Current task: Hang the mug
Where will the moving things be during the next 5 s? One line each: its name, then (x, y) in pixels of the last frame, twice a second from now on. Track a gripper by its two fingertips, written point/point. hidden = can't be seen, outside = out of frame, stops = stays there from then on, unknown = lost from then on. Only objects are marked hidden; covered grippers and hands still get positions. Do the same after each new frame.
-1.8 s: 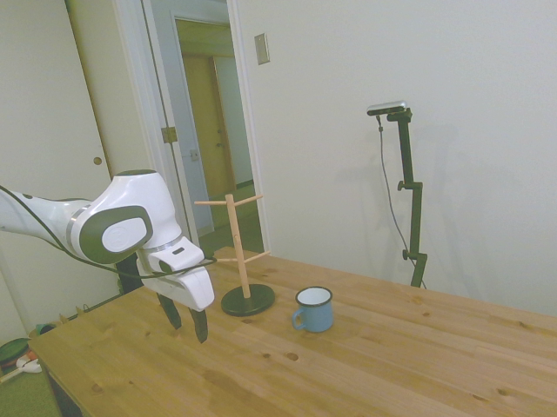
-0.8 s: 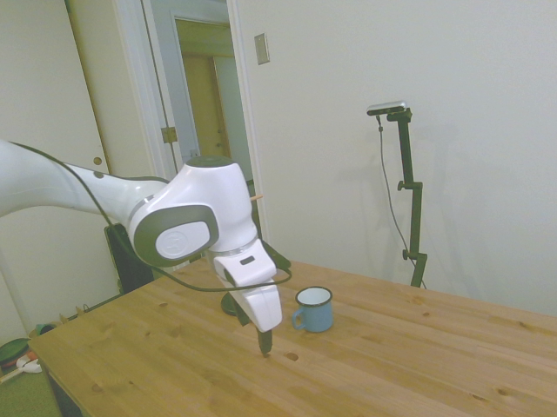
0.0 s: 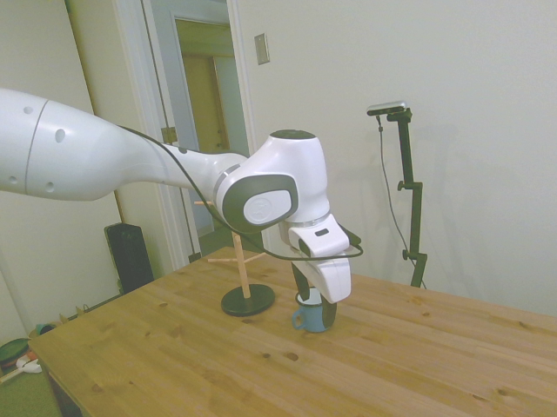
blue mug: (313, 310) (313, 310) (313, 310) (313, 310) (313, 310) (313, 310) (312, 309) (309, 308) (299, 291) (286, 260) (275, 240)
robot gripper: (305, 301)/(327, 328) (314, 290)/(336, 315) (313, 294)/(333, 317) (312, 299)/(331, 320) (312, 303)/(328, 322) (313, 305)/(325, 322) (315, 310)/(321, 319) (315, 312)/(318, 317) (306, 297)/(309, 301) (293, 267)/(295, 270) (281, 248)/(283, 251)

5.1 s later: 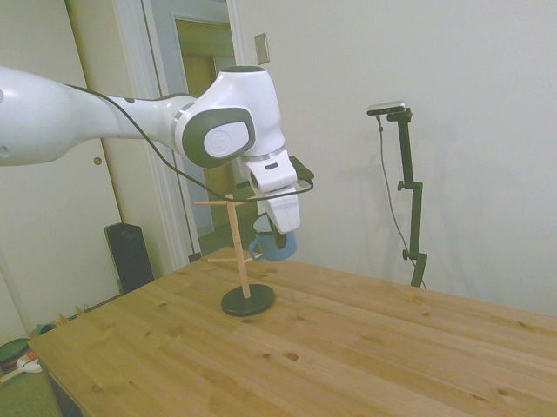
blue mug: (273, 237) (265, 232) (261, 237) (265, 236) (265, 233) (262, 227) (259, 228) (257, 230) (254, 231) stops
robot gripper: (279, 245)/(281, 248) (271, 239)/(271, 243) (265, 246)/(266, 249) (270, 246)/(270, 249) (270, 242)/(269, 246) (266, 235)/(265, 239) (263, 234)/(262, 238) (261, 236)/(260, 239) (258, 237)/(257, 241) stops

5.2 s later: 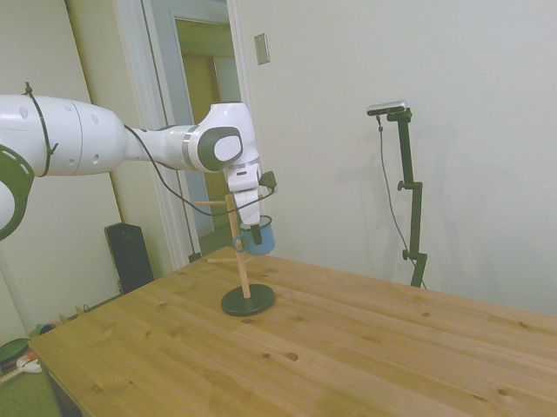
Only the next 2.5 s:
blue mug: (255, 235) (249, 244) (243, 252) (237, 260) (241, 259) (245, 258)
robot gripper: (259, 242)/(259, 245) (259, 240)/(258, 245) (258, 238)/(257, 246) (258, 236)/(256, 246) (227, 271)/(225, 281) (197, 305)/(195, 315)

